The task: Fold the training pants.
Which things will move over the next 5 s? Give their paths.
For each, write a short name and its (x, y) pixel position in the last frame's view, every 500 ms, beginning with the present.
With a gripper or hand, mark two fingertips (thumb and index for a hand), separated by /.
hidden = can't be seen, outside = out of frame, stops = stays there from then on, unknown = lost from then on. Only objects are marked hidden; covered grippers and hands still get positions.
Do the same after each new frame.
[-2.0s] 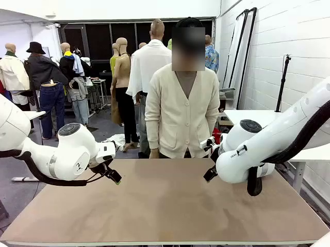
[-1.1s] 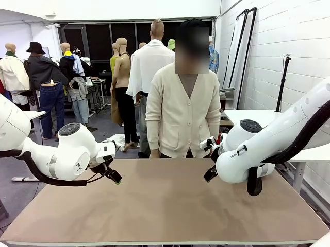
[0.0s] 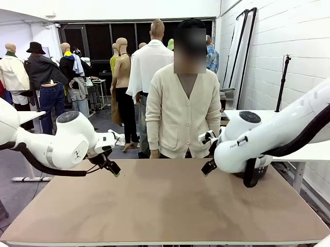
gray training pants: (251, 152) (251, 152) (251, 152) (251, 152) (251, 152) (251, 152) (251, 152) (250, 140) (242, 117) (234, 90) (229, 61)
hand on the left: (159, 163)/(156, 169) (159, 163)/(156, 169) (159, 163)/(156, 169) (158, 163)/(155, 169) (158, 162)/(155, 168) (158, 162)/(155, 168) (158, 161)/(155, 167) (159, 156)/(156, 162) (204, 109)/(207, 113) outside outside
hand on the right: outside outside outside outside outside (236, 138)/(242, 143) (238, 140)/(245, 145) outside (212, 55)/(215, 56) (222, 48)/(224, 51) (237, 36)/(238, 43)
robot's left gripper: (118, 175)/(104, 167) (115, 159)/(101, 152) (113, 147)/(99, 140) (112, 147)/(98, 139) (111, 145)/(96, 138) (110, 142)/(96, 134) stops
robot's right gripper: (218, 166)/(205, 175) (220, 151)/(206, 159) (223, 141)/(209, 149) (225, 139)/(211, 147) (225, 138)/(211, 146) (226, 132)/(212, 140) stops

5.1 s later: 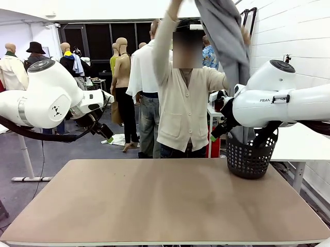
gray training pants: (228, 56) (187, 56) (167, 95) (171, 136) (177, 136) (177, 135) (174, 133) (171, 131) (166, 96) (172, 99) (174, 110)
hand on the left: outside (129, 13)/(127, 9) (142, 55)/(142, 55) (161, 111)/(162, 116) (163, 102)/(162, 110) (159, 94)/(156, 103) (149, 86)/(147, 94) (139, 78)/(138, 85) (133, 24)/(129, 31) (133, 25)/(129, 33) (136, 41)/(132, 48)
hand on the right: (240, 34)/(241, 41) (192, 20)/(193, 27) (171, 59)/(170, 66) (175, 100)/(173, 105) (176, 99)/(174, 104) (182, 95)/(181, 101) (193, 89)/(191, 96) (203, 82)/(201, 91) (214, 23)/(213, 31) (210, 27)/(210, 36) (203, 43)/(202, 52)

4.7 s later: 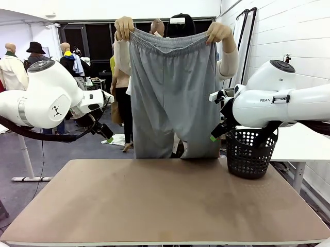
gray training pants: (175, 102) (174, 115) (174, 126) (176, 132) (178, 130) (175, 122) (168, 120) (161, 109) (156, 102) (155, 103) (159, 105)
hand on the left: (133, 31)/(128, 40) (138, 47)/(135, 53) (152, 63)/(150, 67) (173, 76)/(174, 79) (173, 77)/(173, 81) (161, 66)/(164, 65) (164, 61)/(163, 69) (161, 43)/(159, 50) (161, 31)/(159, 38) (162, 31)/(159, 39) (162, 31)/(158, 42)
hand on the right: (208, 33)/(207, 43) (200, 50)/(199, 59) (191, 64)/(189, 71) (182, 74)/(180, 78) (184, 72)/(183, 76) (190, 64)/(188, 69) (178, 64)/(172, 67) (175, 93)/(170, 97) (172, 103)/(167, 108) (172, 85)/(166, 89) (175, 75)/(171, 79)

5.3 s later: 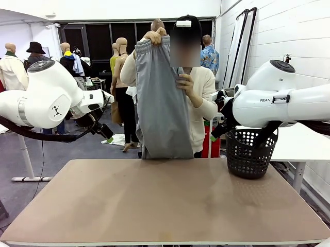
gray training pants: (162, 105) (157, 102) (151, 84) (149, 76) (149, 80) (157, 97) (162, 113) (163, 122) (163, 124) stops
hand on the left: (166, 32)/(160, 43) (167, 28)/(159, 37) (160, 0)/(155, 6) outside outside (172, 19)/(162, 31) (175, 49)/(166, 59) (166, 69)/(160, 76) (170, 74)/(166, 80) (172, 76)/(167, 86) (171, 79)/(166, 89)
hand on the right: (179, 75)/(176, 81) (175, 103)/(165, 109) (172, 138)/(164, 149) (174, 144)/(171, 152) (180, 144)/(177, 150) (183, 109)/(180, 115) (182, 64)/(178, 68) (174, 69)/(171, 73) (173, 72)/(171, 74) (184, 77)/(189, 81) (196, 105)/(201, 110)

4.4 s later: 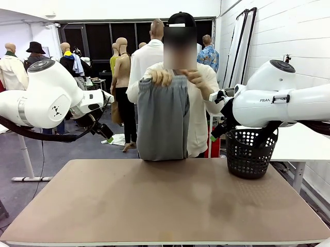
gray training pants: (163, 125) (161, 126) (160, 127) (160, 129) (166, 134) (163, 131) (163, 130) stops
hand on the left: (172, 76)/(168, 85) (171, 79)/(166, 88) (170, 82)/(165, 91) (170, 87)/(165, 96) (175, 94)/(171, 103) (171, 91)/(168, 101) (172, 90)/(168, 99) (172, 90)/(168, 99) (172, 90)/(168, 100) (173, 88)/(169, 98) (174, 86)/(170, 96)
hand on the right: (182, 72)/(187, 75) (194, 99)/(198, 104) (206, 127)/(210, 133) (214, 149)/(217, 157) (211, 150)/(212, 157) (208, 151)/(209, 158) (207, 152)/(207, 159) (207, 152)/(208, 159) stops
robot's left gripper: (111, 140)/(96, 133) (111, 140)/(96, 133) (111, 140)/(96, 133) (111, 140)/(96, 133) (110, 142)/(96, 133) (108, 141)/(101, 127) (111, 142)/(106, 128) (111, 141)/(106, 127) (113, 142)/(111, 128) (118, 143)/(118, 129) (124, 136)/(121, 122)
robot's right gripper: (226, 131)/(212, 139) (226, 131)/(212, 139) (226, 131)/(212, 139) (226, 131)/(212, 139) (225, 130)/(212, 139) (218, 127)/(209, 139) (211, 127)/(205, 139) (211, 126)/(205, 139) (208, 128)/(203, 140) (202, 127)/(198, 139) (197, 125)/(194, 136)

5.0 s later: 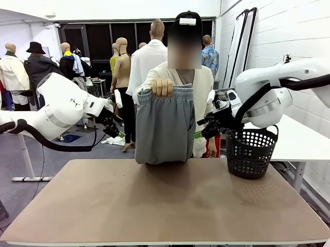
hand on the left: (174, 86)/(170, 96) (174, 86)/(170, 96) (175, 86)/(171, 97) (176, 86)/(171, 97) (175, 86)/(171, 97) (174, 87)/(170, 97) (176, 87)/(171, 98) (177, 87)/(172, 98) (179, 85)/(172, 98) (182, 84)/(173, 98) (184, 84)/(174, 98)
robot's left gripper: (124, 136)/(121, 122) (130, 136)/(128, 122) (131, 138)/(129, 124) (133, 137)/(130, 124) (138, 142)/(138, 130) (141, 140)/(142, 127) (146, 137)/(146, 124) (147, 133)/(147, 121) (147, 127)/(147, 115) (150, 121)/(149, 109) (152, 118)/(151, 107)
robot's right gripper: (197, 125)/(194, 136) (195, 125)/(191, 135) (195, 125)/(191, 136) (192, 124)/(190, 135) (193, 124)/(191, 135) (190, 120)/(188, 131) (189, 120)/(187, 131) (187, 118)/(187, 129) (186, 115)/(185, 124) (184, 109)/(183, 118) (182, 105)/(182, 115)

